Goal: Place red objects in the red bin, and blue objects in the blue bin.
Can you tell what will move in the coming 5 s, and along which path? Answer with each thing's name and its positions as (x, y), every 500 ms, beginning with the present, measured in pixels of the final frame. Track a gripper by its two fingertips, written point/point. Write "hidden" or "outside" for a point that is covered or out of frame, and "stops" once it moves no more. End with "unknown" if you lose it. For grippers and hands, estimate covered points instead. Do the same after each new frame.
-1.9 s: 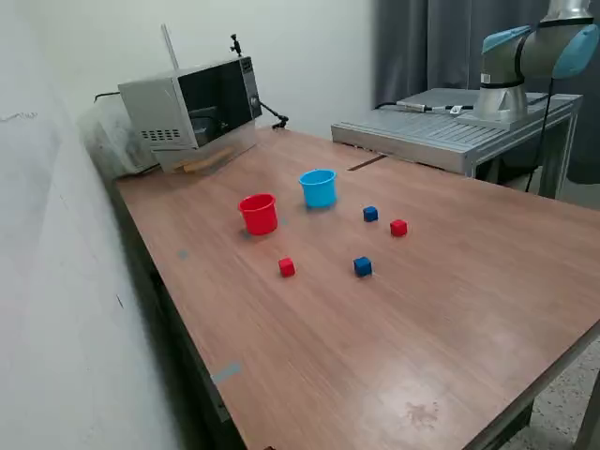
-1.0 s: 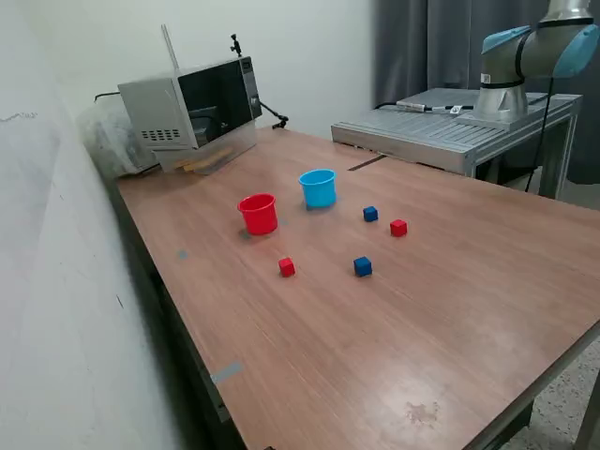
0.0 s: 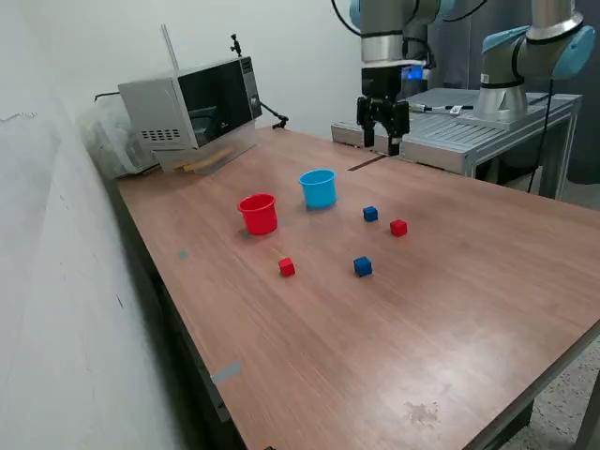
blue cube: (370, 214) (370, 214) (370, 214) (370, 214) (370, 214) (370, 214) (368, 212) (364, 203) (354, 174) (326, 157) (310, 159)
gripper: (372, 144)/(394, 153) (366, 170)/(385, 181) (368, 183)/(387, 195) (368, 192)/(387, 204) (367, 198)/(386, 211) (362, 200)/(380, 213) (364, 211)/(368, 214) (363, 209)/(367, 212) (350, 175)/(355, 177) (323, 157)/(326, 159) (307, 158)/(309, 161)

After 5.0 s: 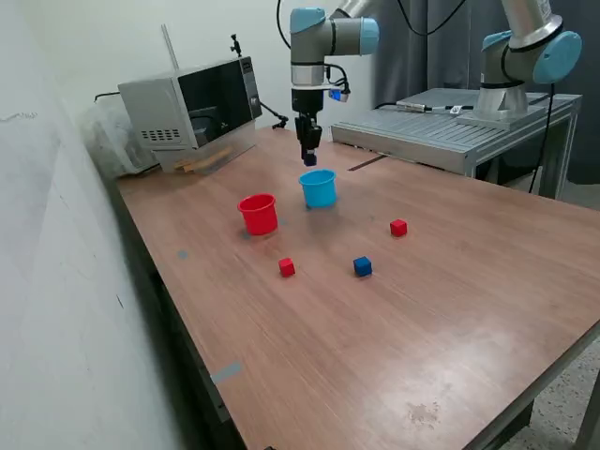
gripper: (307, 158)/(309, 161) (301, 154)/(308, 161) (301, 142)/(312, 151) (335, 95)/(358, 100) (378, 46)/(413, 42) (391, 130)/(425, 137) (389, 225)/(420, 245) (367, 241)/(392, 262) (348, 242)/(370, 264) (347, 249)/(369, 270) (347, 251)/(371, 272)

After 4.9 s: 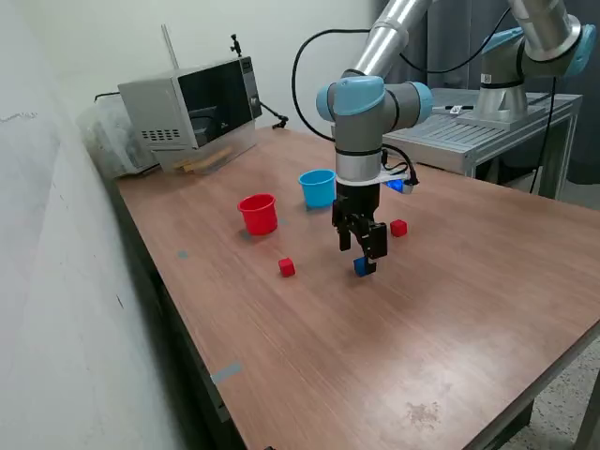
blue cube: (363, 266) (361, 266) (359, 260) (346, 229) (317, 170) (311, 151) (316, 151) (317, 152) hidden hidden hidden
gripper: (347, 250)/(371, 272) (356, 264)/(361, 269) (354, 263)/(359, 267) (340, 229)/(345, 233) (309, 161)/(312, 164) (305, 147)/(306, 149) (312, 148)/(313, 150) (313, 149)/(314, 151) (312, 150)/(314, 152) (310, 143)/(318, 152) (321, 115)/(333, 121)

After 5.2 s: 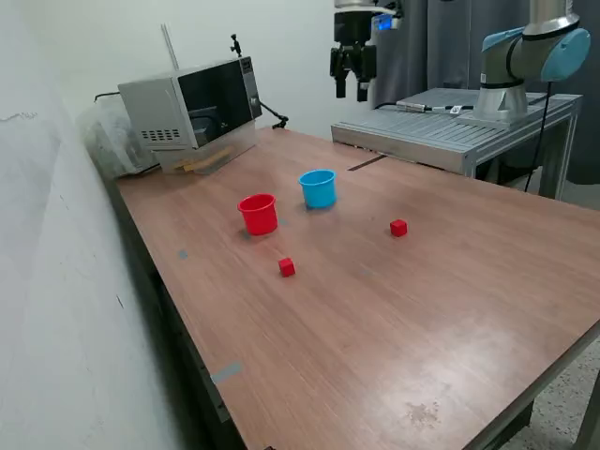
red cube: (398, 228) (398, 228) (398, 228) (398, 228) (398, 228) (398, 228) (398, 228) (398, 227) (389, 225) (366, 199) (316, 159)
gripper: (344, 96)/(364, 100) (405, 94)/(442, 94) (403, 157)/(439, 164) (387, 193)/(418, 204) (385, 204)/(415, 215) (386, 210)/(415, 222) (397, 222)/(403, 225) (396, 222)/(402, 225) (387, 219)/(392, 222) (363, 192)/(368, 194) (313, 152)/(317, 155)

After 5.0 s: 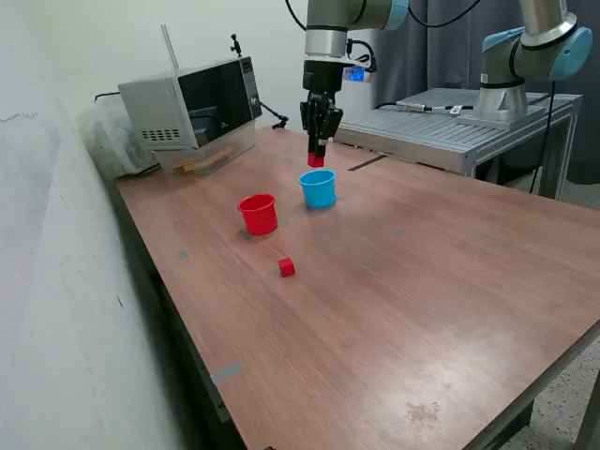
red cube: (316, 159) (288, 163) (263, 168) (254, 180) (253, 192) hidden hidden hidden hidden hidden hidden
gripper: (313, 152)/(317, 155) (281, 150)/(284, 152) (262, 162)/(263, 165) (252, 174)/(254, 177) (249, 178)/(250, 181) (248, 168)/(254, 180) (262, 133)/(276, 144) (292, 120)/(316, 129) (297, 183)/(320, 197) (291, 224)/(313, 243) (283, 244)/(302, 264)

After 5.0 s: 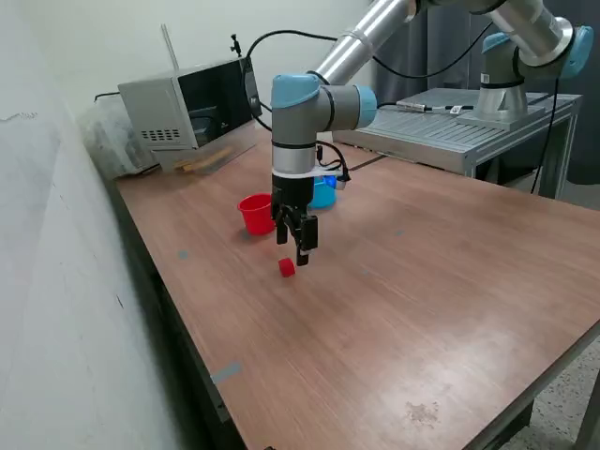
red cube: (287, 267) (285, 267) (284, 266) (282, 265) (261, 217) (245, 185) (246, 183) (249, 185) (251, 190) hidden hidden
gripper: (283, 244)/(302, 264) (276, 251)/(293, 271) (278, 263)/(286, 273) (277, 266)/(281, 271) (258, 224)/(261, 228) (239, 185)/(241, 188) (242, 184)/(243, 187) (246, 187)/(247, 190) (247, 188)/(248, 191) (246, 178)/(253, 191) (258, 136)/(268, 146)

